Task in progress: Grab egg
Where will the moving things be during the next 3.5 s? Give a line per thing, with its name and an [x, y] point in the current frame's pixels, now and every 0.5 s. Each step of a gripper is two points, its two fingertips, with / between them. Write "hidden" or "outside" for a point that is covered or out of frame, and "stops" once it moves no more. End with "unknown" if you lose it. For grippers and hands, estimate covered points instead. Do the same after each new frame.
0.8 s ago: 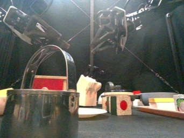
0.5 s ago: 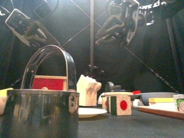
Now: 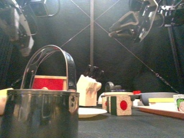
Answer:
right gripper: [110, 29]/[109, 35] [116, 21]/[114, 28] [115, 25]/[113, 31] [111, 26]/[110, 32] [111, 26]/[109, 32] [111, 27]/[109, 33] stops

